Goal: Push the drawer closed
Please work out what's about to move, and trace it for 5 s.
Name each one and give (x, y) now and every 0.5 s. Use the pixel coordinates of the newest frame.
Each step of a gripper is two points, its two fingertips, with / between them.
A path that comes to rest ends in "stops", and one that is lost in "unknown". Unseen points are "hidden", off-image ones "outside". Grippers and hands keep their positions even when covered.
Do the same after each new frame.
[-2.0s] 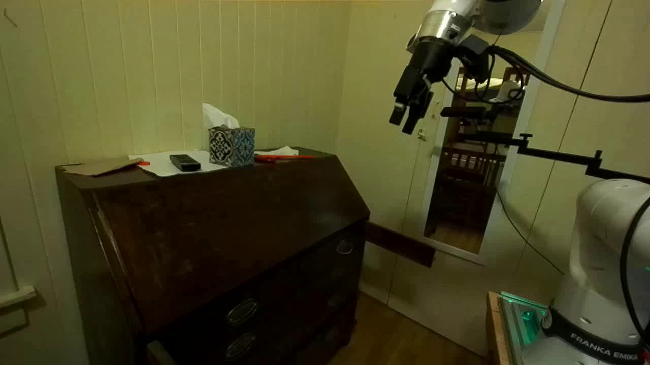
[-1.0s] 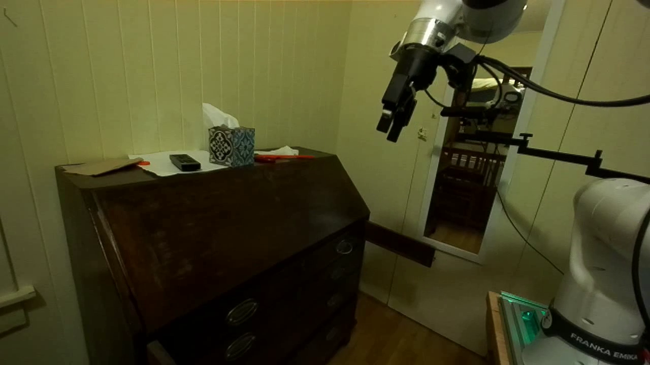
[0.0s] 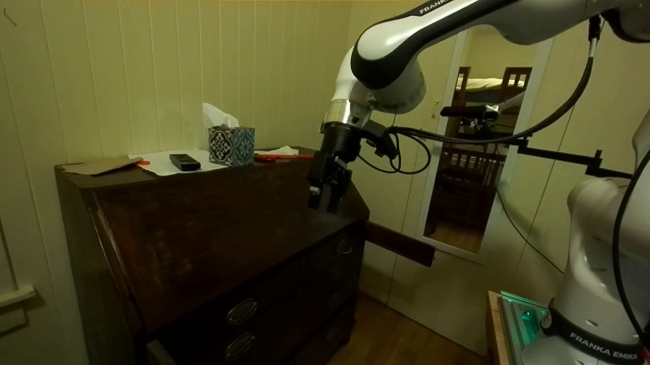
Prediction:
gripper: (332, 213)/(314, 208) (328, 245)/(310, 247) (302, 317)/(275, 326) (304, 345)/(274, 359) (296, 353)/outside (242, 363)/outside outside outside outside outside outside

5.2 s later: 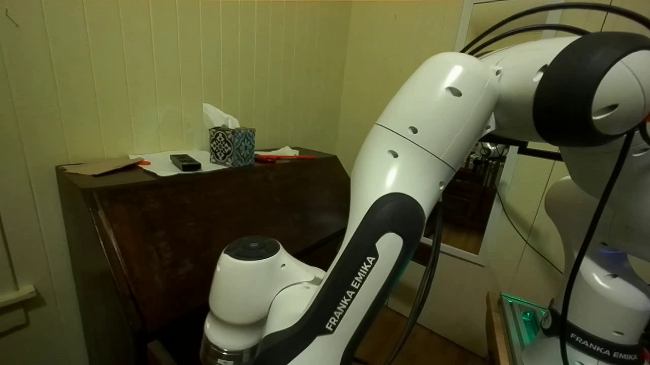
gripper: outside outside outside outside outside outside outside outside (180, 364)/outside (167, 333)/(140, 348) (155, 363)/outside

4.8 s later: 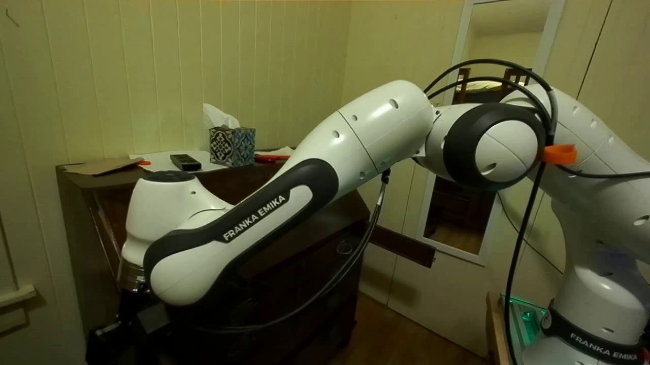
gripper: (159, 341)/outside outside outside outside outside outside outside outside outside outside outside

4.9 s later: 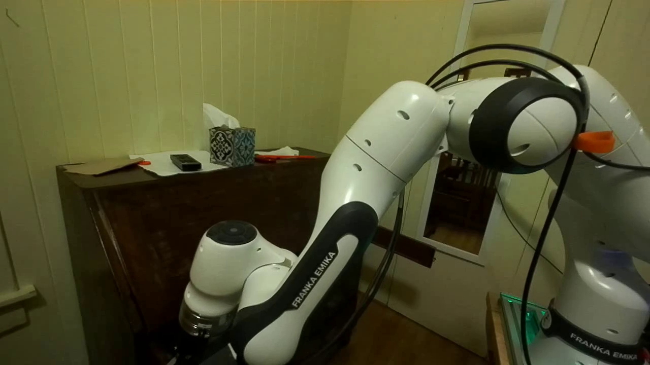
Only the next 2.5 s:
gripper: outside (173, 363)/(172, 363) (163, 351)/(163, 351) (164, 354)/(164, 354) outside outside

